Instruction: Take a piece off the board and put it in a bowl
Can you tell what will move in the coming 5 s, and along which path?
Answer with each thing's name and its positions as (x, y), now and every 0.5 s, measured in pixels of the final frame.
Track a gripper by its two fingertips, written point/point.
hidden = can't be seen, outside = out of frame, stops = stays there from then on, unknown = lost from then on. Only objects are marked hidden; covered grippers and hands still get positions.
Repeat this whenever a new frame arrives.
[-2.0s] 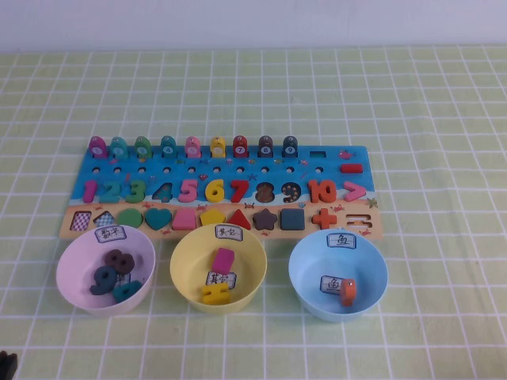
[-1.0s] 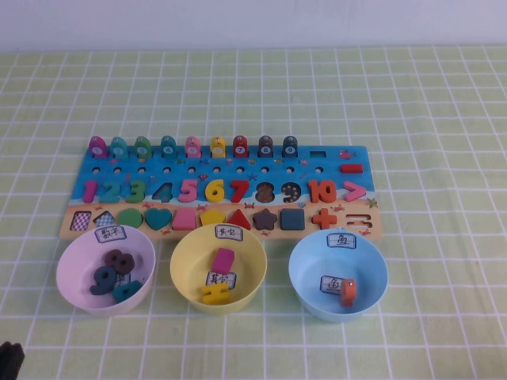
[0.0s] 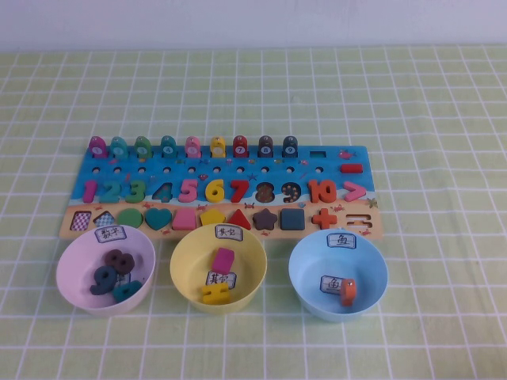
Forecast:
robot's left gripper: outside outside (23, 67)/(23, 67) (135, 93)/(135, 93) (178, 109)/(205, 116) (176, 121)/(203, 129) (180, 135)/(205, 142) (176, 137)/(199, 142) (180, 143)/(202, 148) (186, 145)/(199, 148) (187, 145)/(199, 148)

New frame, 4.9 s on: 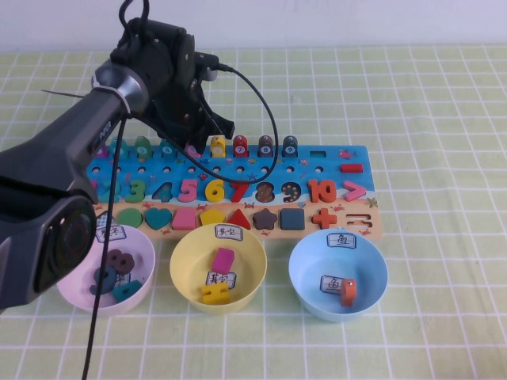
pink fish piece: (193, 146) (191, 135) (186, 103) (173, 86) hidden hidden (323, 245) (321, 267) stops
robot's left gripper: (187, 145)/(199, 148) (183, 140)/(196, 143) (182, 110)/(195, 113) (165, 63)/(179, 68) (149, 191)/(166, 196) (255, 224)/(269, 233) (322, 241)/(332, 252) (319, 235)/(339, 257) (301, 186)/(302, 186) (200, 265)/(200, 265) (156, 325)/(156, 325)

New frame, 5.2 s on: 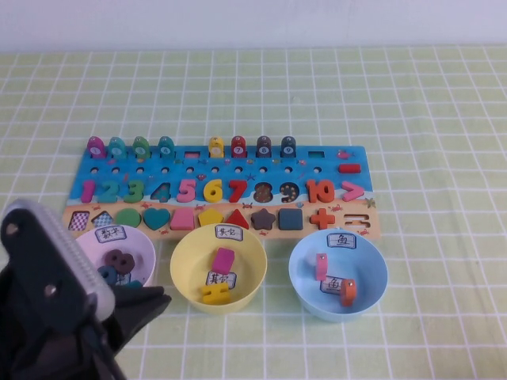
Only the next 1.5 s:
robot's left gripper: (158, 304)/(158, 305) (67, 312)/(67, 312) outside (16, 367)/(16, 367)

